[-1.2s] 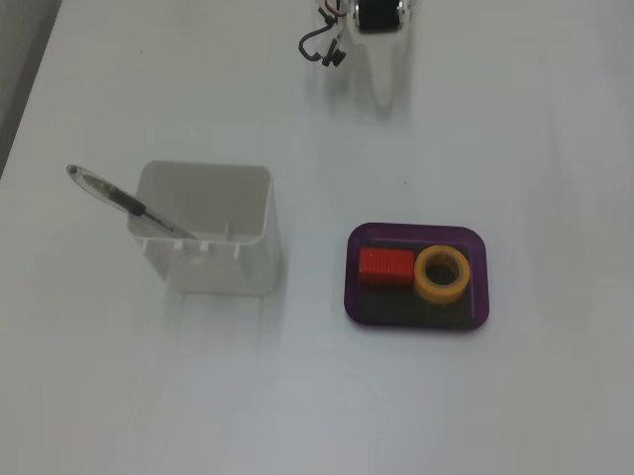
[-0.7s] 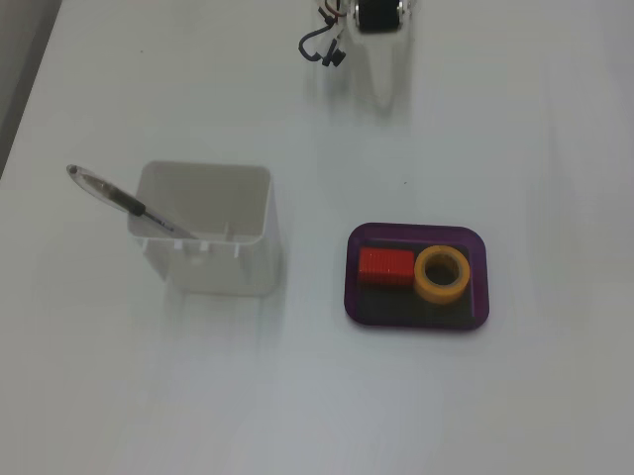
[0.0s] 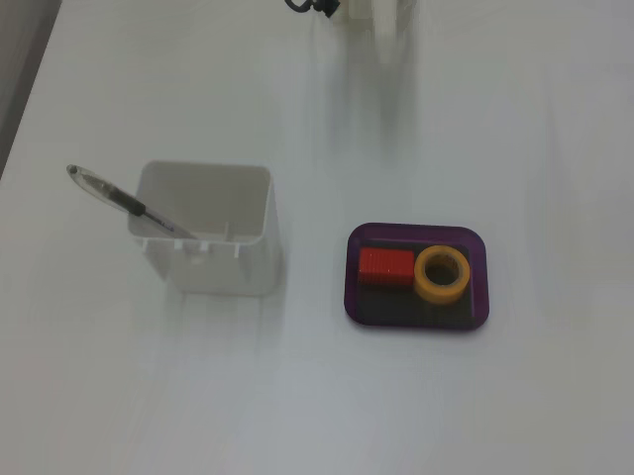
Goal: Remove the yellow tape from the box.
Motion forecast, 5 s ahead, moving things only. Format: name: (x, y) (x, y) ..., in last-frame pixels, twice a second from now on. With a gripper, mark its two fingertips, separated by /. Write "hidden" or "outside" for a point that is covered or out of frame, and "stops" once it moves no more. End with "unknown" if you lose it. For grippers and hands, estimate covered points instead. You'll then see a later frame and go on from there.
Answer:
yellow tape roll: (442, 274) (442, 274) (442, 274) (442, 276) (447, 256) (435, 216) (420, 174) (407, 141) (404, 145) stops
gripper: (393, 80)/(393, 81) (422, 146)/(432, 165) (437, 216)/(450, 241) (435, 239)/(446, 263) (440, 235)/(440, 236) (446, 190)/(446, 191) (422, 134)/(422, 135) (406, 131)/(406, 132) (402, 127)/(407, 140) (413, 89)/(420, 101) (397, 72)/(403, 80)

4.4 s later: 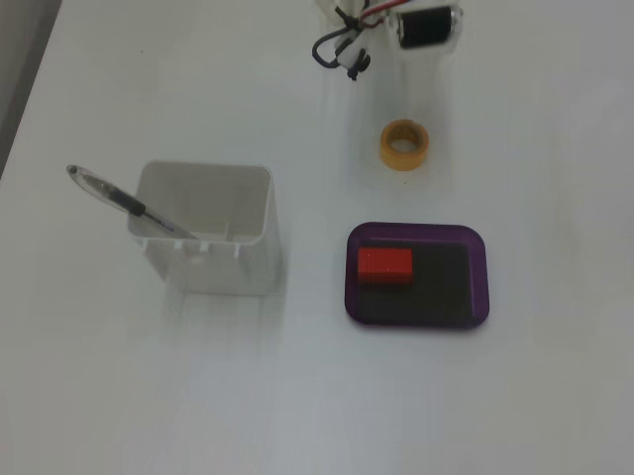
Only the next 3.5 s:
gripper: (411, 103)/(418, 116) (399, 69)/(405, 78) (397, 103)/(403, 109) (396, 103)/(398, 106) stops

